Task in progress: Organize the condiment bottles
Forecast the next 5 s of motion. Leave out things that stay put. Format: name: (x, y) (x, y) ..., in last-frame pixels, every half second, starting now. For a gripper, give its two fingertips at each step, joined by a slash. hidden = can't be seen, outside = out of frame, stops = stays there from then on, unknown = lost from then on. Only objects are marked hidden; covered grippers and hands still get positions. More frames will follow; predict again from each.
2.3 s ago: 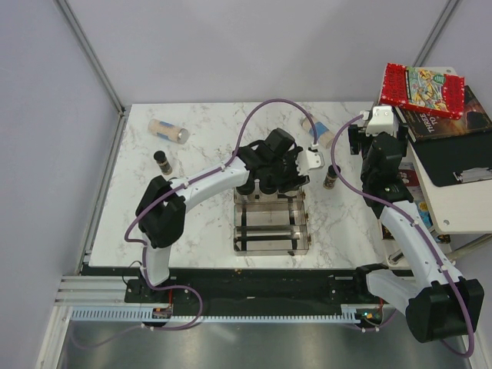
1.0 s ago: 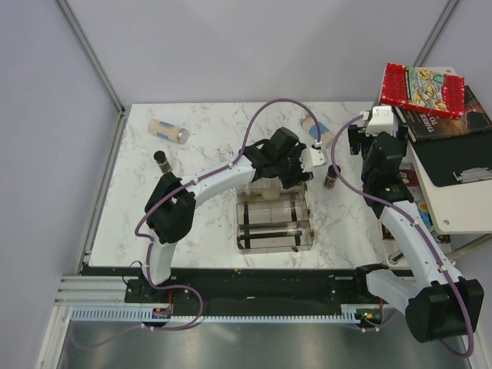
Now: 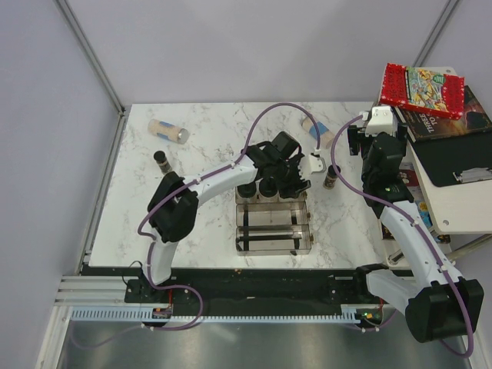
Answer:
blue-label shaker bottle A: (168, 131) (168, 131) (168, 131) (168, 131) (168, 131) (168, 131) hidden hidden hidden (199, 132) (218, 122)
left gripper: (298, 191)/(284, 185) (301, 194)/(284, 186) (302, 182)/(285, 184) (276, 153)/(259, 166) (232, 120)/(214, 136) (196, 126)/(189, 122) (181, 142)/(180, 122) (177, 145)/(180, 127) (176, 145)/(180, 128) (199, 141)/(200, 126) (219, 127)/(226, 116)

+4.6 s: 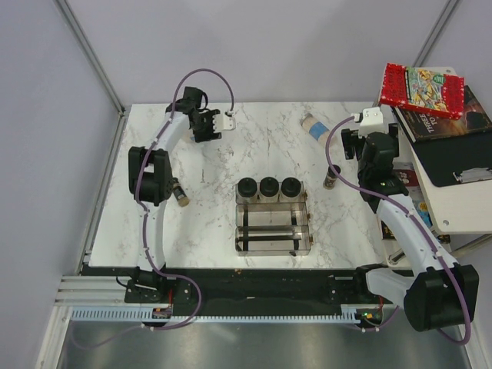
blue-label shaker bottle A: (199, 132) (221, 121) (221, 133) (218, 142) (216, 142) (209, 140) (205, 140) (204, 141) (200, 143) stops
left gripper: (202, 141)/(203, 125) (222, 125)/(230, 115) (223, 137)/(227, 126) (221, 145)/(224, 134) (219, 145)/(223, 134) (212, 144)/(217, 133) (207, 144)/(213, 133) (204, 152)/(212, 138) (203, 155)/(209, 138) (196, 150)/(206, 139) (194, 145)/(205, 137)

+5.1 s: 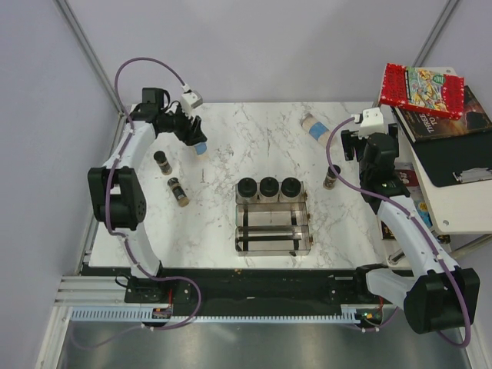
blue-label shaker bottle A: (198, 140) (208, 173) (236, 210) (248, 208) stops
left gripper: (193, 144)/(205, 136) (200, 183)/(212, 167) (229, 217)/(240, 203) (241, 214)/(254, 202) (245, 216)/(258, 205) (246, 219)/(260, 208) (233, 218)/(248, 206) (215, 214)/(230, 202) (196, 211)/(211, 198) (187, 210)/(203, 196) (187, 210)/(203, 197)
right gripper: (349, 159)/(394, 156) (349, 159)/(394, 156) (353, 159)/(398, 156) (353, 160)/(398, 157) (352, 161)/(397, 157) (350, 162)/(395, 157) (341, 157)/(378, 151) (328, 148)/(357, 140) (315, 139)/(335, 130) (309, 136)/(324, 126) (308, 137)/(324, 128)

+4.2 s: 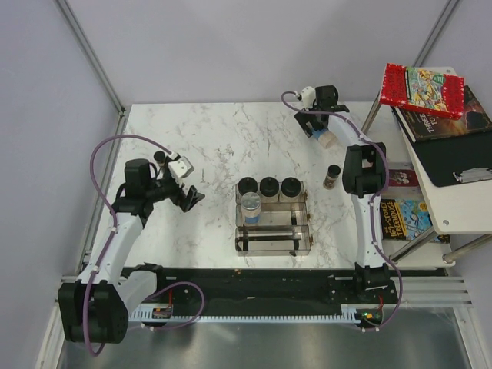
blue-label shaker bottle B: (320, 132) (319, 133) (318, 134) (317, 135) (317, 137) (316, 138) (315, 139) (314, 140) (314, 141) stops
right gripper: (309, 135)/(324, 125) (308, 136)/(324, 127) (308, 137)/(324, 129) (307, 138)/(324, 130) (307, 138)/(324, 132) (306, 139)/(323, 134) (306, 140)/(323, 135) (305, 141)/(323, 137) (304, 142)/(323, 138) stops

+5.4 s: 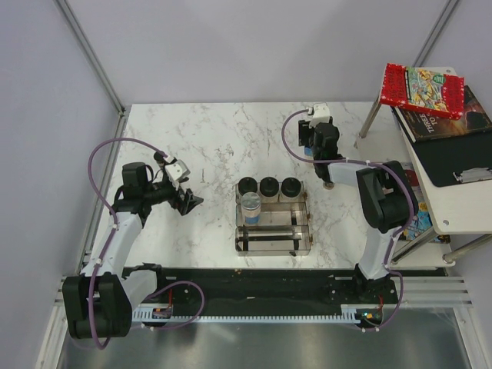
right gripper: (303, 144)/(322, 143) (303, 142)/(324, 142) (303, 140)/(325, 140) (304, 140)/(326, 140) (305, 144)/(328, 143) (302, 136)/(326, 134) (296, 116)/(320, 114) (299, 117)/(323, 115) (302, 121)/(326, 120) (306, 125)/(329, 124) (310, 128)/(332, 128)

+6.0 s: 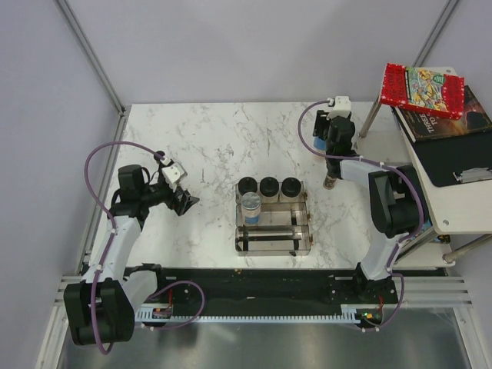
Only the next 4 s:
blue-label shaker bottle B: (323, 141) hidden hidden hidden hidden (338, 141) stops
right gripper: (317, 136)/(338, 138) (314, 142)/(336, 142) (312, 143)/(340, 145) (310, 144)/(344, 147) (308, 133)/(342, 130) (314, 127)/(345, 122) (322, 129)/(351, 125) (328, 132)/(352, 128) (330, 133)/(350, 129)

